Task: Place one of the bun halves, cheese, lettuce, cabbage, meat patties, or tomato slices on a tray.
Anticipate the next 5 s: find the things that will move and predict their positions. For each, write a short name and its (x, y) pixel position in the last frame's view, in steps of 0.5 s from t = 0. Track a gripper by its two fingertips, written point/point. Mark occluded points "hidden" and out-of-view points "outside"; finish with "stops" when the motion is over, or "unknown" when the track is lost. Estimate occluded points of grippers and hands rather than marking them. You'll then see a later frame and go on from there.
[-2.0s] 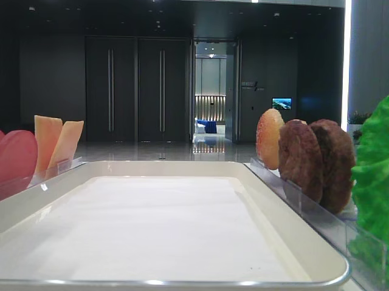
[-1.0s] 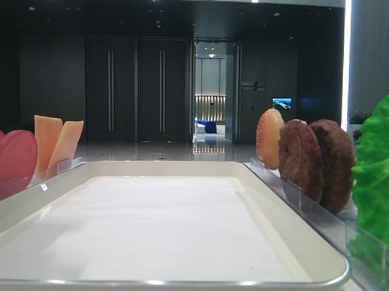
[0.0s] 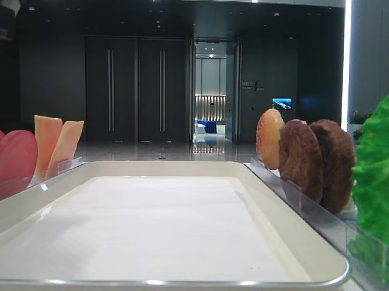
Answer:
bottom bun half with pale cut face: hidden hidden hidden hidden hidden hidden (1, 74) (43, 73) (68, 99) (100, 134) (131, 170)
black gripper: outside outside outside outside outside outside outside (45, 38)/(6, 47) (66, 66)/(28, 75) (95, 103)/(60, 111) (125, 143)/(94, 151)

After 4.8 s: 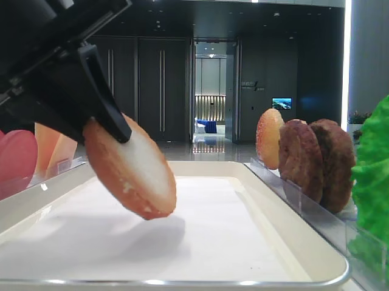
bottom bun half with pale cut face: (130, 166) (133, 177) (136, 188) (140, 190) (134, 196) (122, 215) (114, 231) stops
black gripper: (125, 138)/(93, 147) (127, 153)/(96, 161) (128, 166)/(98, 175) (131, 169)/(100, 178) (129, 177)/(88, 201) (109, 159)/(54, 193) (91, 114)/(28, 150) outside outside outside outside

